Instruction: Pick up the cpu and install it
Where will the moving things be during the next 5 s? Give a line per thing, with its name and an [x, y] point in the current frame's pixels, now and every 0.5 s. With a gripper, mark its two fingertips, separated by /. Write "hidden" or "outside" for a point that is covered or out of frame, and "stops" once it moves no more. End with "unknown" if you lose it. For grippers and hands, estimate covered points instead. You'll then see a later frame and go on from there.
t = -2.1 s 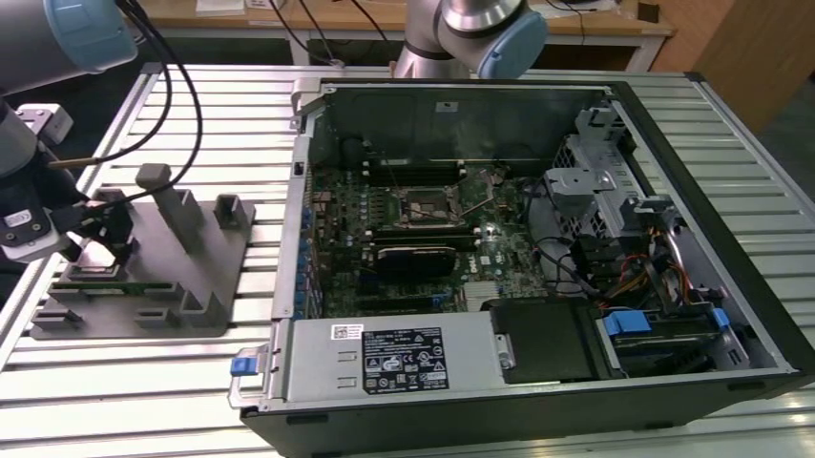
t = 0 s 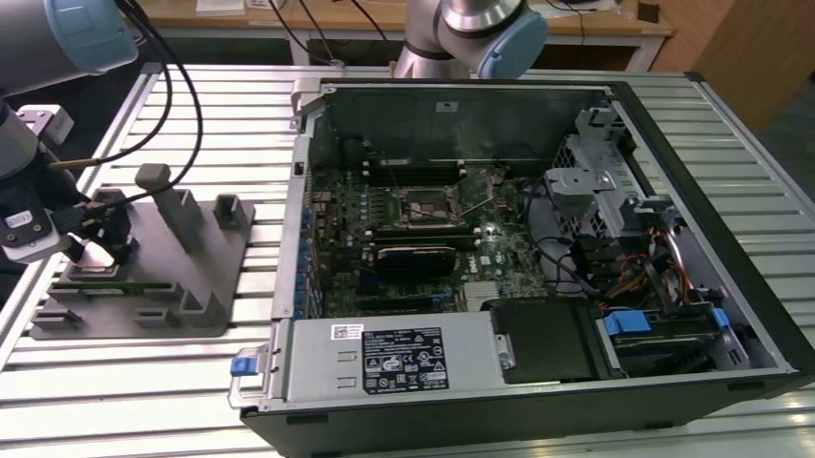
silver square CPU: [97, 257] [97, 257] [96, 256] [92, 253] [89, 250] [87, 249] [85, 247] [84, 245] [82, 243] stops
gripper: [122, 255]/[86, 256] [122, 255]/[86, 256] [121, 255]/[86, 255] [118, 251]/[82, 252] [116, 249]/[80, 250] [115, 247]/[78, 248] [114, 246]/[77, 247] [112, 245]/[76, 245] [111, 242]/[73, 243] stops

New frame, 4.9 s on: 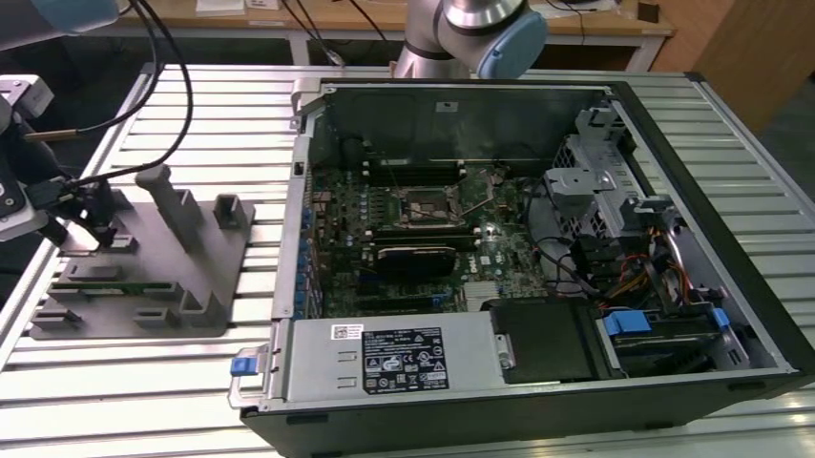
silver square CPU: [79, 239] [77, 237] [74, 235] [72, 232] [70, 229] [66, 226] [63, 223] [59, 221] [55, 217] [52, 213] [48, 209]
gripper: [108, 239]/[70, 240] [106, 237]/[68, 237] [104, 234]/[66, 235] [102, 232]/[63, 233] [99, 229]/[61, 230] [97, 227]/[58, 227] [95, 224]/[56, 225] [92, 220]/[52, 221] [89, 216]/[48, 217] [85, 213]/[45, 213] [81, 208]/[40, 209]

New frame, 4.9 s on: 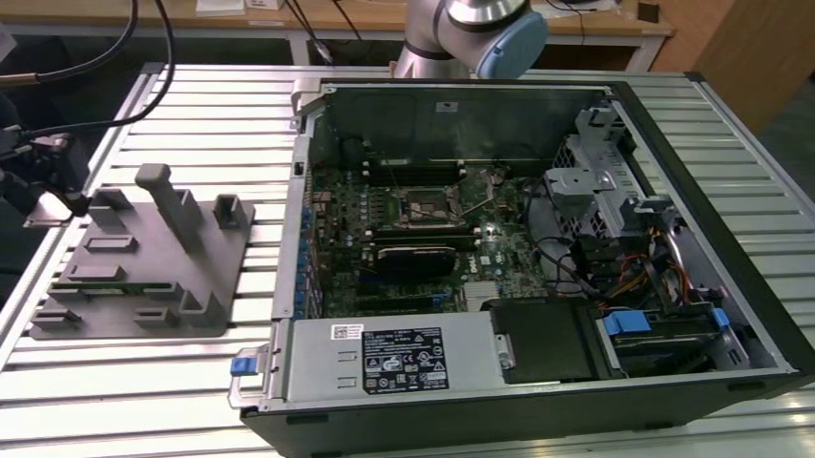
silver square CPU: [48, 210] [45, 206] [42, 203] [39, 199] [35, 195] [31, 192] [28, 188] [25, 185] [22, 182] [19, 178] [16, 174]
gripper: [82, 209]/[41, 209] [79, 205]/[38, 206] [77, 203]/[35, 203] [74, 199]/[32, 200] [71, 196]/[29, 196] [68, 192]/[25, 193] [65, 189]/[22, 189] [62, 185]/[19, 186] [60, 182]/[16, 183] [57, 179]/[13, 179] [54, 174]/[9, 175]

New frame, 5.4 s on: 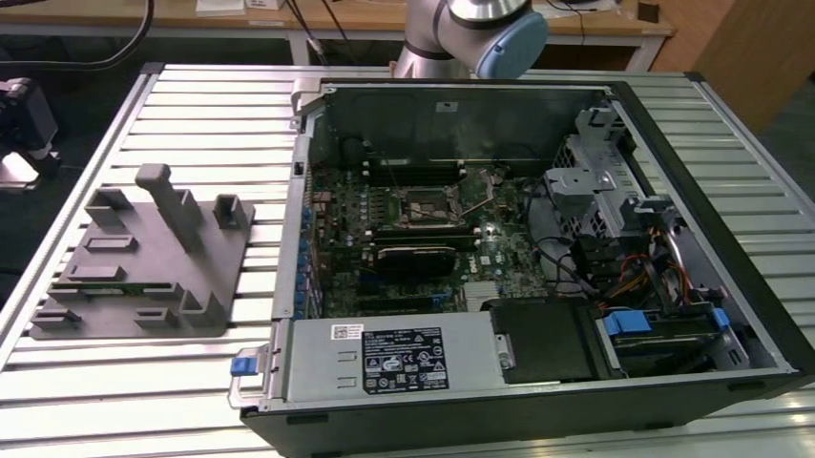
silver square CPU: [14, 169] [10, 164] [7, 158] [3, 151] [1, 145] [0, 141] [2, 140] [3, 138] [4, 137] [7, 136] [18, 136]
gripper: [51, 171]/[6, 172] [47, 166]/[1, 167] [42, 160]/outside [37, 153]/outside [30, 146]/outside [25, 139]/outside [24, 138]/outside [26, 138]/outside [34, 138]/outside [45, 138]/outside [55, 138]/[6, 138]

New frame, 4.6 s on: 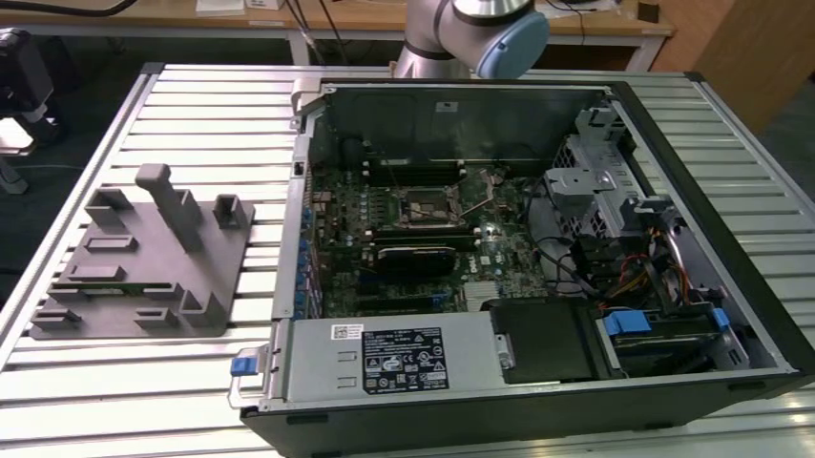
silver square CPU: [9, 136] [20, 136] [30, 136] [39, 136] [53, 136] [67, 135] [81, 135] [95, 134] [109, 134] [124, 134] [138, 134]
gripper: [47, 138]/outside [57, 138]/[8, 138] [68, 137]/[19, 138] [78, 137]/[30, 138] [91, 137]/[42, 138] [104, 137]/[56, 138] [117, 137]/[69, 138] [129, 137]/[81, 138] [142, 137]/[94, 138] [155, 137]/[107, 138] [172, 137]/[124, 137]

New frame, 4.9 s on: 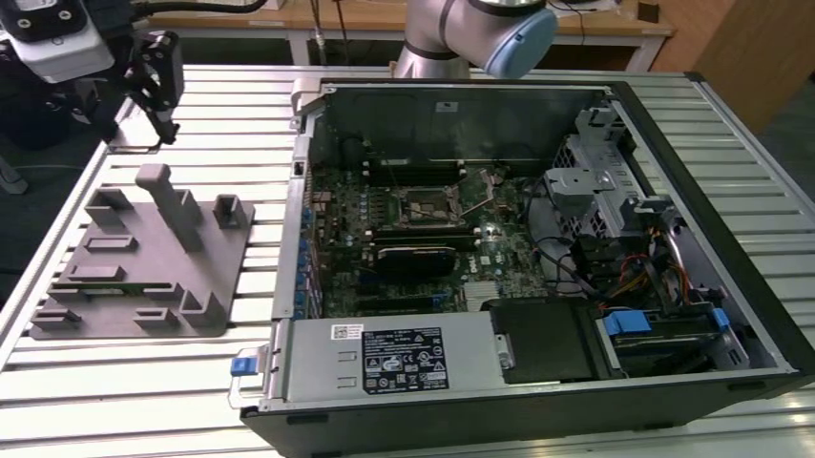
silver square CPU: [135, 134] [152, 134] [170, 134] [186, 134] [201, 134] [219, 134] [239, 133] [259, 132] [279, 132] [298, 132] [317, 131]
gripper: [168, 137]/[121, 137] [186, 137]/[138, 137] [202, 136]/[155, 137] [217, 136]/[171, 137] [232, 136]/[186, 137] [249, 136]/[203, 137] [268, 136]/[222, 137] [288, 136]/[242, 137] [307, 136]/[261, 136] [325, 136]/[280, 136] [344, 135]/[299, 136]

